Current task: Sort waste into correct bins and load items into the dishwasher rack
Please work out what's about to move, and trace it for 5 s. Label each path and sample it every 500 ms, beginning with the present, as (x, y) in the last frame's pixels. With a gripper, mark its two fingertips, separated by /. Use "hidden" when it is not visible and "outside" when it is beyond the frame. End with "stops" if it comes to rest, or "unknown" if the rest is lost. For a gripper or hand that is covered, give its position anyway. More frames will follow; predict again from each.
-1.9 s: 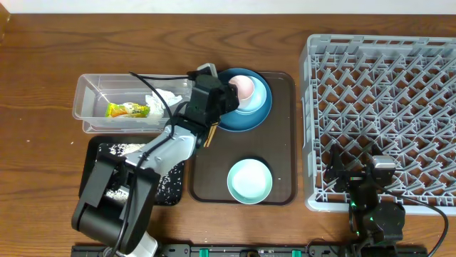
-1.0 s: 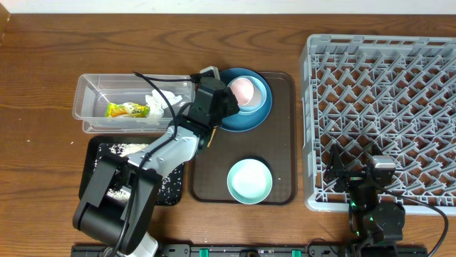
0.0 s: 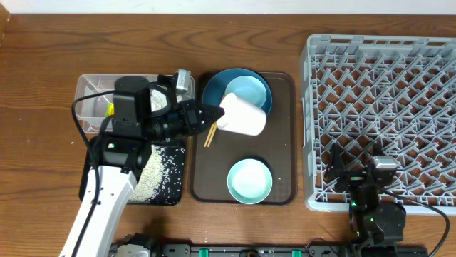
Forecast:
pink cup: (242, 116) (247, 129) (247, 133) (248, 137) (269, 139) (273, 139) (277, 138) (275, 140) (279, 132) (297, 109) (322, 85)
robot's left gripper: (223, 112)/(224, 112) (229, 122)/(229, 122) (230, 125)/(230, 125) (231, 128)/(231, 128) (253, 126)/(253, 126) (261, 129)/(261, 129) (260, 127)/(261, 127) (260, 128)/(260, 128) (244, 111)/(248, 113) (214, 106)/(227, 103) (213, 106)/(228, 103)
robot's right gripper: (333, 145)/(371, 145) (310, 157)/(341, 143) (304, 155)/(332, 132) (294, 172)/(308, 140) (290, 180)/(301, 145) (283, 179)/(290, 144) (278, 164)/(283, 137) (274, 163)/(278, 138) (274, 158)/(279, 135) (291, 123)/(309, 117) (322, 87)/(345, 88)

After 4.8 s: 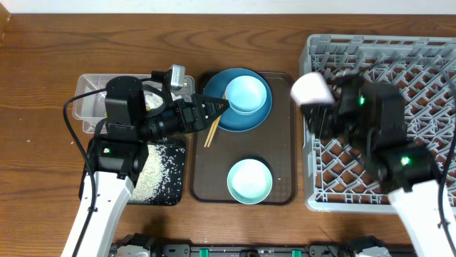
pink cup: (313, 93) (335, 74) (344, 67) (339, 74) (339, 78) (338, 82) (336, 86) (333, 90) (327, 95) stops
robot's right gripper: (306, 104)/(327, 103) (339, 69)/(362, 73) (331, 80)/(351, 85) (330, 81)/(349, 86) (332, 84)/(352, 89) (331, 88)/(352, 92) (329, 94)/(348, 99) (321, 95)/(349, 100) (316, 94)/(342, 100) (277, 109)/(300, 113) (224, 163)/(248, 153)

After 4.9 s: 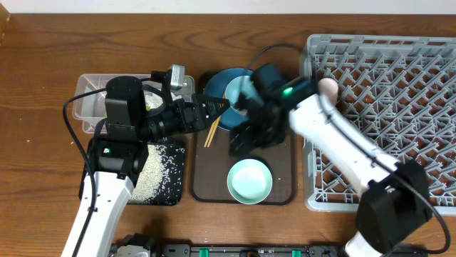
mint green bowl: (249, 181) (249, 181) (249, 181) (249, 181) (248, 180) (250, 155) (277, 75) (337, 19) (339, 37) (346, 51) (350, 62)
robot's left gripper: (212, 106)/(228, 102) (196, 94)/(206, 83) (82, 93)/(76, 72) (61, 101)/(52, 79) stops
robot's right gripper: (229, 156)/(253, 148) (213, 183)/(241, 169) (215, 192)/(242, 177) (220, 200)/(238, 189) (233, 195)/(233, 195) (223, 172)/(223, 172) (269, 75)/(269, 75) (336, 27)/(336, 27) (339, 47)/(339, 47) (355, 55)/(355, 55) (375, 59)/(375, 61)

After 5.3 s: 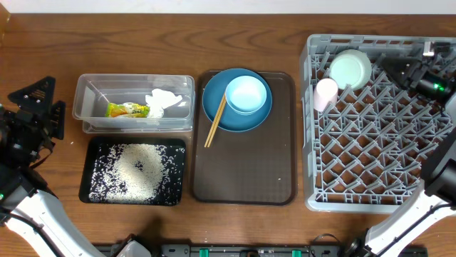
robot's right gripper: (386, 60)/(386, 63) (374, 58)/(381, 63) (347, 67)/(351, 67) (356, 66)/(358, 66) (361, 61)/(363, 61) (316, 88)/(326, 87) (288, 112)/(303, 111) (297, 121)/(311, 121) (305, 119)/(318, 119) (310, 123)/(317, 123) (314, 132)/(318, 132)

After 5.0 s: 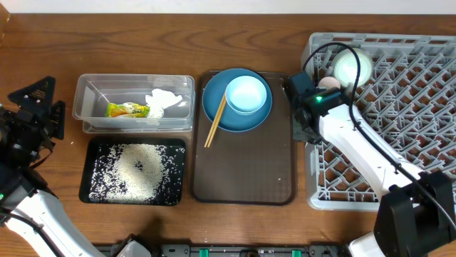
pair of wooden chopsticks: (217, 116) (217, 116) (217, 116) (217, 116) (217, 116) (218, 116) (218, 116) (219, 116) (223, 116) (227, 116) (227, 116)
robot's right gripper: (315, 133)/(318, 132) (310, 133)/(326, 132) (279, 105)/(303, 103) (237, 106)/(257, 95) (235, 121)/(250, 107) (240, 117)/(245, 111) (241, 120)/(247, 113) (240, 118)/(246, 112) (240, 118)/(246, 112) (243, 115)/(243, 115) (241, 101)/(241, 101)

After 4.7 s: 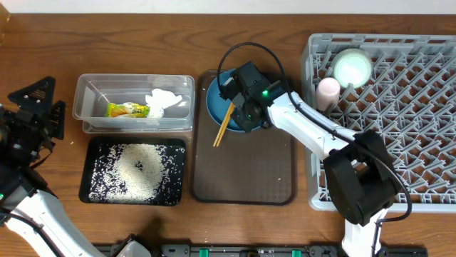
light blue bowl: (250, 96) (251, 98) (252, 99) (252, 99) (252, 98) (252, 97) (253, 79) (322, 51) (370, 57) (404, 70) (415, 79)
pair of wooden chopsticks: (227, 116) (227, 116) (227, 115) (227, 115) (227, 115) (228, 116) (237, 118) (247, 119) (244, 118) stops
robot's right gripper: (243, 115)/(243, 115) (244, 87)/(244, 87) (239, 101)/(253, 89) (237, 121)/(244, 113) (240, 121)/(244, 116) (242, 117)/(242, 117) (243, 85)/(243, 85) (324, 44)/(324, 44) (400, 39)/(400, 39) (428, 66)/(428, 66) outside/(455, 85)

